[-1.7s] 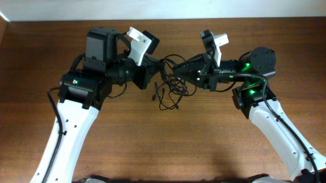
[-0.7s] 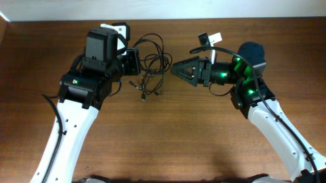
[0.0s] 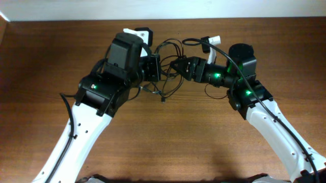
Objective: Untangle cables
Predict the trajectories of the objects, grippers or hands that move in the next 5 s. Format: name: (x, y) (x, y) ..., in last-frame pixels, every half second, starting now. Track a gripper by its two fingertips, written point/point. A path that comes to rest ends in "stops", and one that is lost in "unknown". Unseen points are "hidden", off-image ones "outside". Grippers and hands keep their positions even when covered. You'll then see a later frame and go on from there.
thin black cable: (165, 74) (164, 79) (164, 83) (166, 83) (172, 82) (167, 82) (167, 77) (176, 72) (180, 116) (187, 128) (188, 129)
black USB cable with large plug: (167, 69) (167, 73) (167, 78) (166, 79) (172, 77) (167, 78) (168, 73) (176, 68) (183, 116) (190, 131) (192, 132)
black cable with small plugs: (165, 71) (166, 76) (166, 79) (166, 80) (171, 79) (167, 80) (168, 75) (176, 70) (181, 116) (188, 129) (190, 130)
robot's left gripper: (157, 60)/(157, 60) (169, 66)/(169, 66) (146, 63)/(146, 63) (150, 64)/(150, 64) (158, 64)/(158, 64) (139, 59)/(139, 59) (144, 68)/(144, 68) (135, 64)/(165, 64) (135, 63)/(166, 64) (130, 64)/(160, 64) (135, 65)/(162, 64)
robot's right gripper: (171, 64)/(178, 65) (185, 67)/(187, 68) (200, 74)/(200, 75) (181, 73)/(199, 67) (175, 76)/(185, 67) (173, 75)/(173, 74) (181, 66)/(181, 66) (188, 64)/(188, 64) (187, 82)/(186, 80) (192, 96)/(202, 96) (204, 121)/(226, 123)

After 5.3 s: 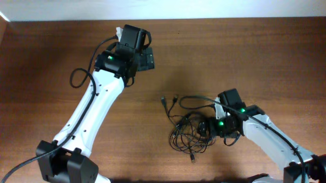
thin black cable: (188, 129) (187, 130) (177, 106) (170, 86) (177, 89) (175, 99) (173, 98) (154, 76) (155, 73) (158, 74) (155, 73)
black USB cable with large plug: (192, 132) (190, 132) (175, 107) (166, 86) (172, 89) (171, 101) (170, 104) (156, 87) (159, 84) stops
black cable with small plugs: (190, 130) (188, 130) (177, 104) (169, 83) (176, 85) (174, 95) (171, 96) (152, 79) (153, 76) (156, 77) (154, 77)
robot's left gripper: (120, 62)/(147, 58) (120, 62)/(146, 57) (111, 64)/(138, 58) (140, 62)/(160, 68) (150, 58)/(164, 77) (162, 68)/(171, 93) (170, 86)/(170, 86) (150, 64)/(150, 64) (153, 59)/(153, 59) (159, 62)/(159, 62) (156, 61)/(156, 61)
robot's right gripper: (198, 131)/(220, 132) (210, 133)/(213, 134) (180, 82)/(180, 82) (176, 62)/(176, 62) (179, 63)/(179, 63) (177, 75)/(177, 75) (177, 78)/(177, 78) (177, 89)/(176, 78) (162, 92)/(171, 86) (168, 86)/(169, 85) (170, 87)/(170, 87)

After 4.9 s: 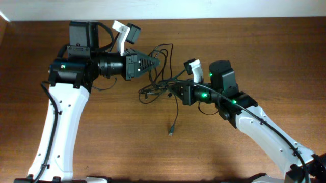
thin black cable: (158, 74) (144, 72) (138, 71) (138, 69) (138, 67) (138, 65) (158, 68) (163, 70) (164, 71) (162, 68) (146, 64)
black USB cable with large plug: (162, 85) (149, 81) (144, 80) (144, 78) (144, 76) (144, 74) (163, 77) (167, 79) (167, 82) (169, 77) (173, 67)
black cable with small plugs: (156, 78) (143, 75) (137, 74) (137, 72) (137, 70) (137, 68) (157, 71) (161, 73) (162, 75) (162, 71) (154, 64)
robot's left gripper: (158, 62)/(158, 62) (141, 55)/(141, 55) (130, 52)/(130, 52) (130, 47)/(130, 47) (130, 46)/(130, 46) (130, 45)/(130, 45) (157, 51)/(157, 51) (162, 54)/(162, 54) (172, 60)/(172, 60) (160, 49)/(160, 49) (109, 59)/(109, 59)
robot's right gripper: (169, 88)/(169, 88) (194, 74)/(194, 74) (207, 77)/(208, 77) (209, 78)/(210, 78) (210, 78)/(211, 78) (203, 80)/(215, 80) (176, 84)/(188, 75) (165, 90)/(173, 82) (171, 81)/(174, 78) (172, 77)/(172, 77) (207, 58)/(207, 58)

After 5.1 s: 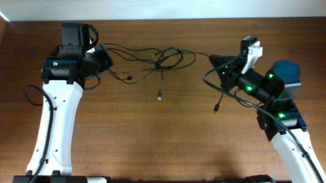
thin black cable: (144, 64) (137, 67) (121, 74) (156, 73) (167, 76) (175, 79) (176, 78) (180, 73) (186, 66) (174, 65) (152, 74)
black USB cable with large plug: (174, 66) (176, 70) (152, 84) (171, 81) (176, 83) (181, 85) (182, 86) (184, 85) (188, 82) (182, 73) (170, 66)
black cable with small plugs: (153, 64) (144, 70) (126, 80) (155, 71) (165, 73) (174, 77) (174, 78) (178, 74) (185, 68) (177, 65) (162, 68)
robot's left gripper: (105, 61)/(105, 61) (92, 63)/(92, 63) (108, 54)/(108, 54) (149, 49)/(149, 49) (171, 61)/(171, 61) (172, 58)/(172, 58) (177, 58)/(177, 58) (177, 55)/(177, 55) (190, 55)/(190, 55) (179, 49)/(179, 49) (123, 67)/(123, 67)
robot's right gripper: (211, 57)/(211, 57) (228, 63)/(228, 63) (227, 68)/(240, 69) (208, 88)/(220, 71) (185, 87)/(189, 75) (186, 81)/(188, 73) (180, 86)/(181, 80) (176, 74)/(177, 69) (181, 77)/(187, 70) (184, 64)/(184, 64) (191, 57)/(191, 57)

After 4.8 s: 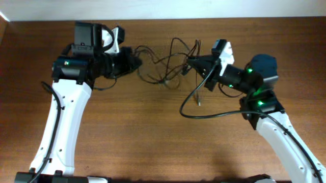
thin black cable: (162, 67) (132, 86) (133, 79) (167, 77) (181, 89) (175, 91) (154, 93) (131, 99) (122, 104) (122, 104) (105, 83)
black USB cable with large plug: (176, 65) (158, 69) (155, 77) (169, 75) (193, 72) (193, 62) (172, 64) (148, 76) (144, 75) (144, 75) (139, 73)
black cable with small plugs: (168, 64) (149, 76) (139, 76) (166, 74) (191, 70) (191, 62) (166, 63) (134, 72) (129, 70) (129, 70) (125, 67)
robot's left gripper: (141, 62)/(141, 62) (93, 69)/(93, 69) (132, 48)/(132, 48) (162, 53)/(162, 53) (193, 72)/(193, 72) (176, 67)/(176, 67) (138, 56)/(138, 56) (82, 76)/(104, 68) (67, 76)/(95, 66) (85, 95)/(108, 86) (77, 105)/(97, 95)
robot's right gripper: (188, 59)/(189, 59) (197, 56)/(197, 56) (190, 81)/(205, 68) (187, 89)/(191, 64) (187, 71)/(201, 52) (210, 54)/(234, 52) (213, 54)/(238, 52) (213, 54)/(238, 53) (212, 62)/(236, 61) (207, 74)/(229, 73) (206, 78)/(228, 77)

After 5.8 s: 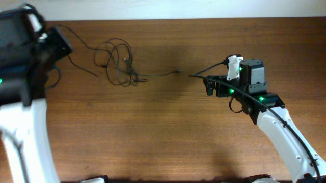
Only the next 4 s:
thin black cable: (76, 48) (73, 38) (117, 49) (150, 61) (171, 70) (192, 78) (201, 81) (206, 81) (233, 76)
black USB cable with large plug: (130, 69) (124, 74) stops
black cable with small plugs: (118, 63) (112, 69) stops
robot's left gripper: (59, 39)/(59, 39) (41, 23)/(41, 23) (86, 22)/(86, 22) (149, 44)/(149, 44) (186, 52)/(186, 52) (188, 43)/(188, 43) (195, 44)/(195, 44) (180, 44)/(210, 45) (146, 40)/(181, 39)
robot's right gripper: (205, 79)/(227, 78) (201, 78)/(222, 76) (185, 81)/(193, 67) (185, 74)/(196, 45) (183, 71)/(195, 41) (184, 64)/(199, 38) (190, 55)/(193, 50) (193, 50)/(193, 50) (238, 45)/(238, 45)

